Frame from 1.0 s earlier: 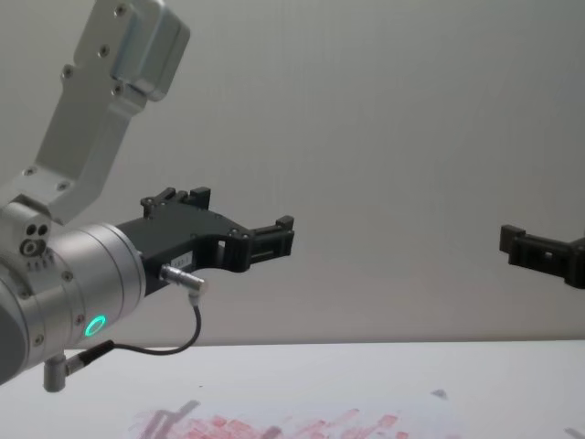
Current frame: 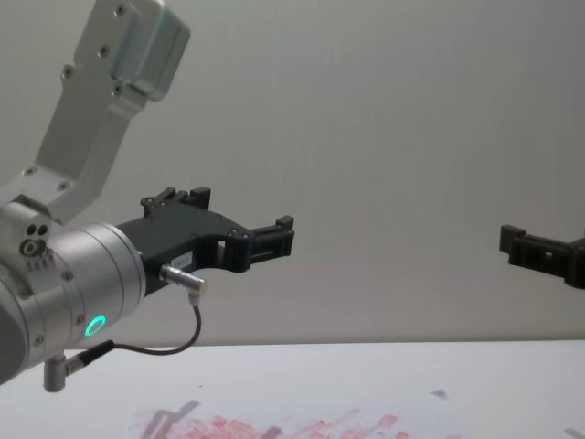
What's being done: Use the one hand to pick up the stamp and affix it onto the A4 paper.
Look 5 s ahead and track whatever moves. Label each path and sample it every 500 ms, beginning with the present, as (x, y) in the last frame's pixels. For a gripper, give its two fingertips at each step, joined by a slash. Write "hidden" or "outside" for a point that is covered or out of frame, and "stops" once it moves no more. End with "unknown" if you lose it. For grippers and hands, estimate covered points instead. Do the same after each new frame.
right gripper: (506, 237)/(583, 209) (508, 238)/(583, 211) (526, 256)/(583, 229) (576, 307)/(583, 279) outside outside outside outside outside outside (445, 345)/(466, 335)

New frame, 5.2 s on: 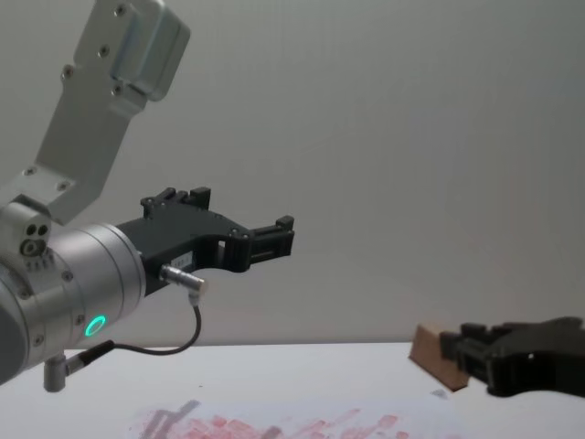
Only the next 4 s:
brown wooden stamp: (441, 356) (420, 397) (399, 437) (428, 403) (456, 367) (505, 365) (583, 412) (583, 434) hidden
right gripper: (445, 345)/(466, 335) (423, 392)/(443, 386) (400, 437)/(420, 437) (430, 399)/(450, 394) (459, 359)/(479, 350) (477, 335)/(496, 324) outside outside outside

